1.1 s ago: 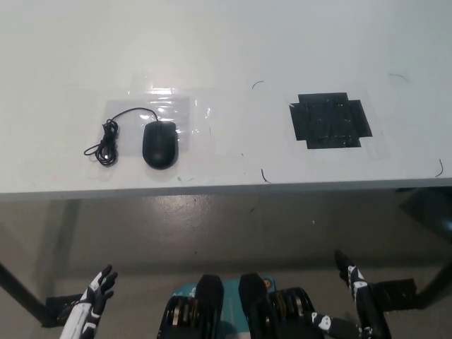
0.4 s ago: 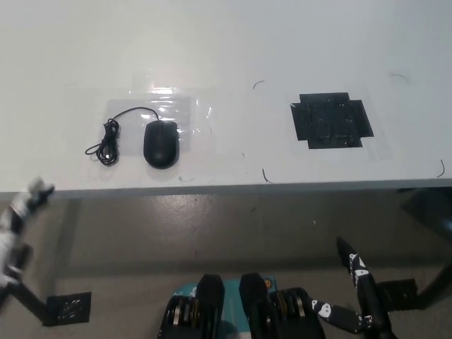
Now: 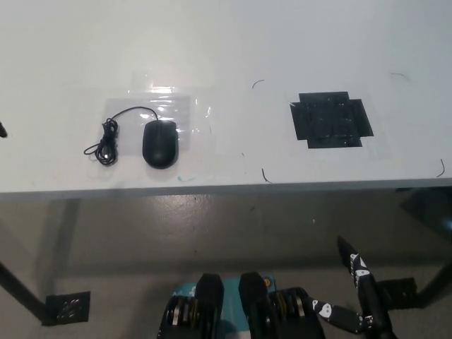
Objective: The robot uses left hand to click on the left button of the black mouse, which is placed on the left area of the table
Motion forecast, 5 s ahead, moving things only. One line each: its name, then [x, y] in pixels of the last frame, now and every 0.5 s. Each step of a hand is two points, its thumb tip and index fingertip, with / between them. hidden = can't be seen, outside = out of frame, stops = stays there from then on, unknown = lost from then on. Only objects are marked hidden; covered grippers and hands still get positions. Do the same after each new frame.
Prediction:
left robot hand: [0, 106]/[6, 136] [85, 0]/[73, 28] [145, 35]/[136, 56] [170, 54]/[142, 76] [175, 82]/[143, 103] [171, 95]/[138, 117] [181, 106]/[146, 126] [179, 105]/[144, 126] [181, 112]/[147, 132] [179, 91]/[149, 109] [170, 58]/[148, 75]
right robot hand: [305, 301]/[339, 237] [305, 304]/[339, 239] [308, 303]/[342, 240] [312, 299]/[348, 238] [313, 298]/[349, 236] [314, 297]/[350, 235] [314, 297]/[350, 235] [313, 296]/[349, 234] [313, 292]/[349, 230] [315, 292]/[350, 230] [315, 298]/[351, 235]

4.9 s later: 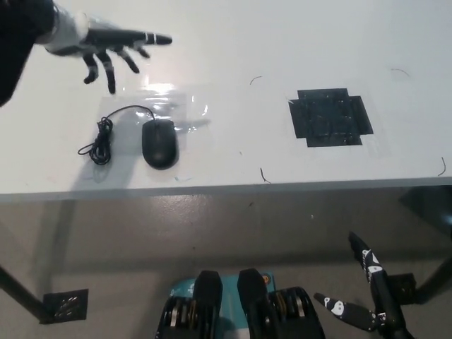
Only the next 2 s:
left robot hand: [172, 41]/[149, 57] [164, 125]/[145, 147] outside [179, 333]/[169, 338] [142, 302]/[148, 311]
right robot hand: [315, 295]/[350, 232] [316, 310]/[352, 248] [312, 326]/[352, 266] [309, 333]/[347, 271] [307, 332]/[344, 270]

